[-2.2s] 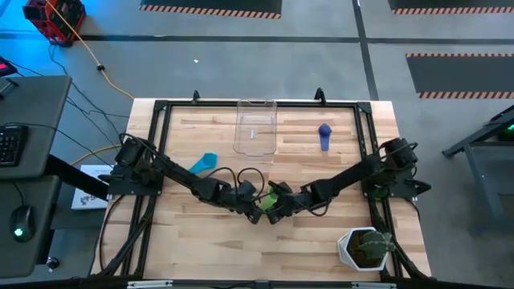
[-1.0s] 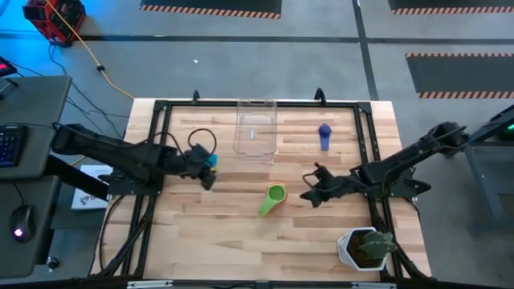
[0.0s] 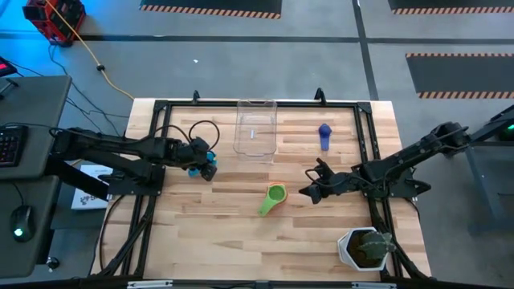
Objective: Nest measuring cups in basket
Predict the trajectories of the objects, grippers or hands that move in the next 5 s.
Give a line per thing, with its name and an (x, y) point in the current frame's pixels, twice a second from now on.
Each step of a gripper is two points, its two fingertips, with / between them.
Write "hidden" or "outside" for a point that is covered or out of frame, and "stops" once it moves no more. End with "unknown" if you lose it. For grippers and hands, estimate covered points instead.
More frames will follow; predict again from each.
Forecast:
teal measuring cup: (204, 163) (203, 164) (203, 167) (204, 171) (208, 175) (230, 185) (252, 195) (266, 200) (269, 195) stops
robot's left gripper: (208, 161)/(214, 166) (207, 159)/(213, 165) (209, 162)/(214, 169) (211, 165)/(212, 166) (218, 176)/(218, 176) (250, 194)/(250, 194) (275, 205)/(275, 205) (279, 196)/(279, 197) (279, 194)/(279, 196) (277, 189)/(279, 195) (263, 175)/(264, 175)
robot's right gripper: (299, 192)/(299, 192) (299, 191)/(299, 191) (299, 191)/(299, 191) (299, 190)/(299, 190) (299, 190)/(299, 190) (299, 190)/(299, 190) (297, 172)/(297, 172) (301, 168)/(301, 168) stops

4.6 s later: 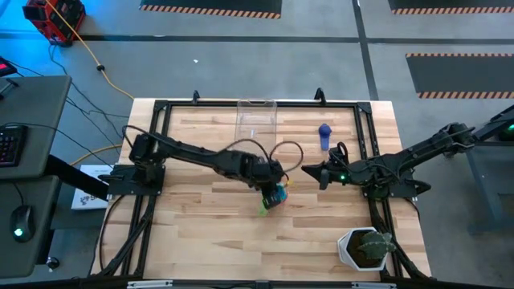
robot's left gripper: (275, 184)/(277, 190) (261, 178)/(262, 178) (260, 184)/(260, 184) (260, 201)/(260, 201) (261, 198)/(261, 198) (259, 207)/(259, 207) (258, 206)/(258, 206) (253, 165)/(253, 165) stops
robot's right gripper: (302, 168)/(302, 168) (302, 168)/(302, 168) (302, 167)/(302, 166) (302, 167)/(302, 167) (302, 167)/(302, 167) (302, 167)/(302, 167) (302, 167)/(302, 167) (321, 139)/(321, 139) (320, 158)/(329, 159) (322, 147)/(328, 154) (322, 144)/(326, 151)

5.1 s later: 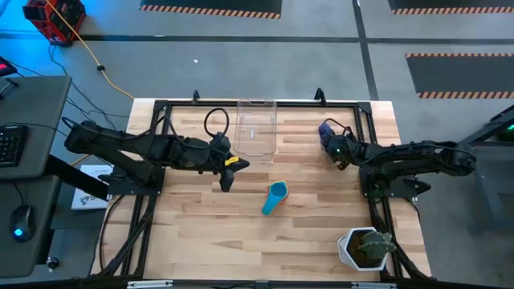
dark blue measuring cup: (324, 135) (324, 129) (289, 149) (284, 189) (284, 189) (285, 189) (286, 189) (286, 189) (285, 191) (284, 193) (284, 195)
robot's left gripper: (249, 163)/(249, 163) (249, 163)/(249, 163) (250, 162)/(250, 162) (250, 162)/(250, 162) (250, 162)/(250, 162) (250, 162)/(250, 162) (250, 162)/(250, 162) (250, 160)/(250, 160) (251, 173)/(251, 173) (253, 216)/(253, 216) (256, 218)/(256, 218)
robot's right gripper: (323, 144)/(327, 150) (325, 145)/(326, 145) (305, 154)/(305, 154) (303, 186)/(303, 186) (302, 189)/(302, 189) (303, 197)/(306, 189) (313, 185)/(317, 178) (301, 172)/(302, 172) (298, 187)/(298, 187) (300, 197)/(300, 197) (297, 205)/(297, 205)

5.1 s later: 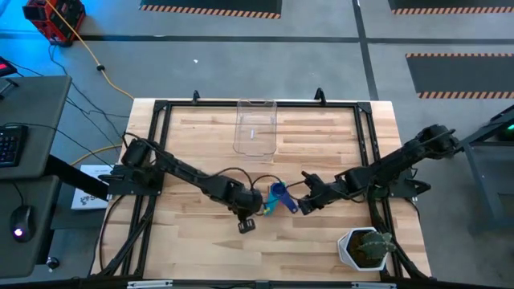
dark blue measuring cup: (284, 196) (282, 197) (279, 197) (278, 198) (275, 198) stops
robot's left gripper: (251, 214)/(251, 214) (259, 208)/(259, 208) (267, 217)/(267, 217) (255, 209)/(255, 209) (262, 211)/(262, 211) (262, 210)/(262, 210) (245, 196)/(245, 196) (237, 184)/(237, 184) stops
robot's right gripper: (299, 206)/(299, 206) (294, 202)/(294, 202) (281, 206)/(281, 206) (283, 213)/(283, 213) (277, 212)/(277, 212) (281, 212)/(281, 212) (307, 206)/(307, 206) (297, 203)/(298, 203) (293, 206)/(300, 205) (276, 208)/(284, 208) (268, 209)/(275, 211)

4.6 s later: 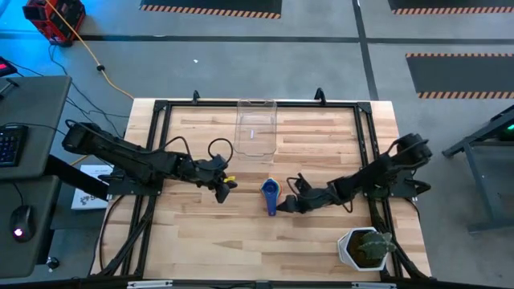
teal measuring cup: (271, 194) (271, 194) (271, 194) (271, 194) (271, 194) (271, 195) (269, 202) (257, 165) (249, 120) stops
dark blue measuring cup: (271, 197) (271, 197) (271, 197) (271, 197) (271, 197) (271, 197) (269, 205) (257, 168) (248, 123) (246, 116) (245, 119)
green measuring cup: (271, 194) (271, 194) (271, 194) (271, 194) (271, 194) (271, 195) (270, 202) (257, 164) (249, 119) stops
orange measuring cup: (271, 193) (271, 193) (271, 193) (271, 193) (271, 193) (272, 194) (270, 201) (258, 163) (250, 119) stops
robot's left gripper: (237, 186)/(237, 186) (237, 186)/(237, 186) (237, 186)/(237, 186) (237, 184)/(237, 184) (237, 184)/(237, 184) (237, 184)/(237, 184) (237, 184)/(237, 184) (228, 156)/(228, 156) (225, 152)/(225, 152) (212, 140)/(212, 140) (212, 140)/(212, 140)
robot's right gripper: (276, 208)/(284, 209) (266, 209)/(273, 210) (262, 199)/(269, 204) (258, 202)/(266, 206) (259, 202)/(267, 205) (261, 205)/(265, 207) (261, 215)/(263, 215) (253, 186)/(253, 186) (236, 131)/(238, 131) (237, 130)/(239, 131) (237, 124)/(238, 126)

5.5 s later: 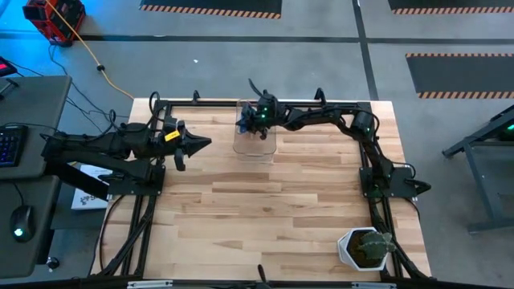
robot's left gripper: (212, 140)/(212, 140) (212, 140)/(212, 140) (212, 140)/(212, 140) (212, 140)/(212, 140) (212, 141)/(212, 141) (212, 140)/(212, 140) (212, 141)/(212, 141) (211, 137)/(211, 137) (211, 138)/(211, 138) (202, 151)/(202, 151) (186, 156)/(186, 156)
robot's right gripper: (236, 125)/(238, 127) (236, 124)/(240, 130) (236, 125)/(242, 132) (241, 124)/(249, 129) (245, 128)/(253, 132) (249, 128)/(258, 131) (265, 134)/(274, 131) (278, 141)/(283, 138) (294, 144)/(292, 135) (292, 148)/(291, 147) (291, 149)/(291, 149)

